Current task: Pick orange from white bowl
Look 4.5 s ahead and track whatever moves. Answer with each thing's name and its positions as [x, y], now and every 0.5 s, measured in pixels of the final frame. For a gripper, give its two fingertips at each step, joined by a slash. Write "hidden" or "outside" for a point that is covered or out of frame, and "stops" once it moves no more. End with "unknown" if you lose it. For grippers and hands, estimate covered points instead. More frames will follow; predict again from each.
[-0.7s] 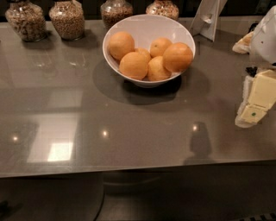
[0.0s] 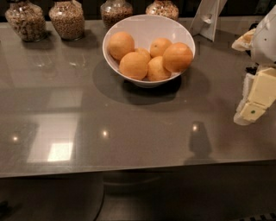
robot gripper with cream fingers: [239, 121]/[233, 46] [223, 100]/[226, 26] [203, 81]/[213, 14] [183, 66]/[198, 8] [169, 61]/[186, 12] [167, 64]/[184, 19] [167, 67]/[183, 25] [168, 71]/[182, 33] [168, 75]/[179, 42] [170, 74]/[181, 46]

